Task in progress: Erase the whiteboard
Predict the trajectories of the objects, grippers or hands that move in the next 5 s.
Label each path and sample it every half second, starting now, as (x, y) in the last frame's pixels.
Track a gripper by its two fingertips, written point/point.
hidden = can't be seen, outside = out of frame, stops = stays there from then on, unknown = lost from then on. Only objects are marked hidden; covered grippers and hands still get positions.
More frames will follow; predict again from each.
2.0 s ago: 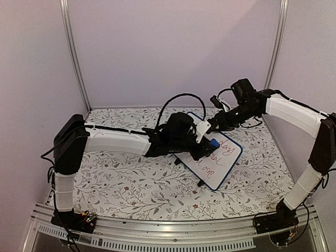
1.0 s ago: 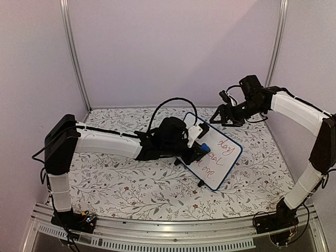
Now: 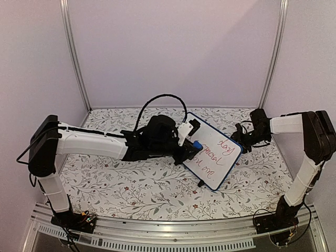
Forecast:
blue-framed whiteboard: (204, 150) (204, 150) (196, 155) stops
blue eraser: (195, 149) (193, 148) (192, 148) (192, 149) (197, 150) (197, 150) (203, 148) (203, 150) stops
robot's left gripper: (195, 147)/(198, 150) (193, 145)/(196, 149) (192, 146)/(195, 149) (192, 147)/(196, 151) (197, 148)/(201, 151) (197, 148)/(201, 152) (202, 146)/(206, 150) (206, 147)/(209, 150) (204, 150)/(207, 154) stops
robot's right gripper: (225, 145)/(230, 150) (217, 157)/(222, 160) (209, 161)/(214, 165) (219, 127)/(227, 132) (213, 114)/(221, 117) (204, 124)/(212, 126) (204, 125)/(212, 127) (205, 126)/(212, 127) (201, 132)/(208, 133) (202, 133)/(204, 133) (202, 133)/(203, 133)

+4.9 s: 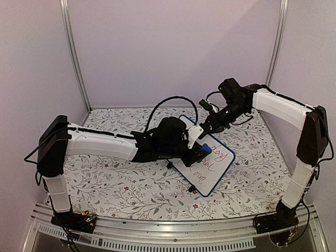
blue eraser: (204, 152) (212, 143) (208, 150) (207, 151) (207, 150) (206, 149) (205, 148) (203, 151) (203, 151) (201, 153) (204, 150)
robot's left gripper: (204, 150)/(207, 154) (212, 140)/(215, 144) (207, 149)/(210, 153) (207, 147)/(210, 151) (205, 150)/(208, 154) (204, 151)/(207, 154) (207, 142)/(210, 145) (200, 151)/(203, 154) (206, 143)/(209, 146) (202, 149)/(205, 152) (201, 149)/(204, 152)

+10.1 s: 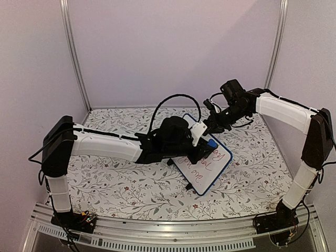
blue eraser: (210, 148) (210, 148) (211, 148) (212, 148) (209, 148) (205, 150) (212, 147) (209, 150) (208, 152) (206, 154) (204, 155)
robot's left gripper: (210, 146)/(213, 149) (211, 146)/(214, 150) (213, 147)/(216, 151) (210, 144)/(214, 148) (207, 145)/(211, 148) (203, 147)/(207, 151) (212, 145)/(216, 149) (206, 150)/(210, 154) (206, 149)/(210, 153) (204, 152)/(208, 156) (206, 148)/(210, 151)

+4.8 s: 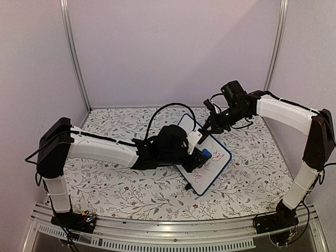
robot's left gripper: (203, 154)/(206, 158) (209, 140)/(213, 143) (202, 153)/(205, 156) (207, 151)/(210, 154) (207, 152)/(210, 155) (206, 153)/(209, 157) (212, 150)/(215, 154) (208, 156)/(211, 159) (210, 152)/(213, 156) (205, 159)/(208, 163) (208, 156)/(211, 160)

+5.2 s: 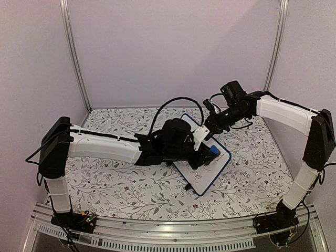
blue eraser: (212, 154) (211, 155) (211, 155) (211, 154) (208, 158) (211, 155) (210, 157) (208, 159) (205, 160) stops
robot's left gripper: (212, 152)/(215, 156) (210, 155)/(213, 159) (211, 152)/(214, 156) (211, 152)/(214, 156) (206, 157)/(209, 161) (211, 152)/(215, 156) (208, 156)/(211, 160) (205, 157)/(208, 161) (204, 157)/(207, 161) (201, 159)/(204, 163) (204, 162)/(207, 166)

